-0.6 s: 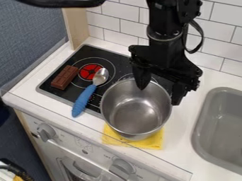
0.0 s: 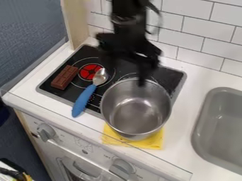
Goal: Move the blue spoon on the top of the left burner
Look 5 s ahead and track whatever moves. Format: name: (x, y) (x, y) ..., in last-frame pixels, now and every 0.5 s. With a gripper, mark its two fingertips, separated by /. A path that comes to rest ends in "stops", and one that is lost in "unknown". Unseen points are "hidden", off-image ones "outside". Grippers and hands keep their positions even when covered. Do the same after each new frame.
spoon with blue handle: (90, 92) (90, 92) (90, 92) (90, 92) (91, 93) (93, 82) (94, 57) (93, 50) (93, 55) (95, 56) (95, 56)
black robot gripper: (110, 73)/(141, 85) (95, 80)/(124, 89) (79, 87)/(107, 93) (77, 92)/(100, 96) (84, 94)/(99, 97) (88, 82)/(100, 84) (89, 57)/(100, 60) (88, 51)/(98, 53) (86, 54)/(99, 57) (87, 49)/(107, 52) (85, 35)/(108, 37)

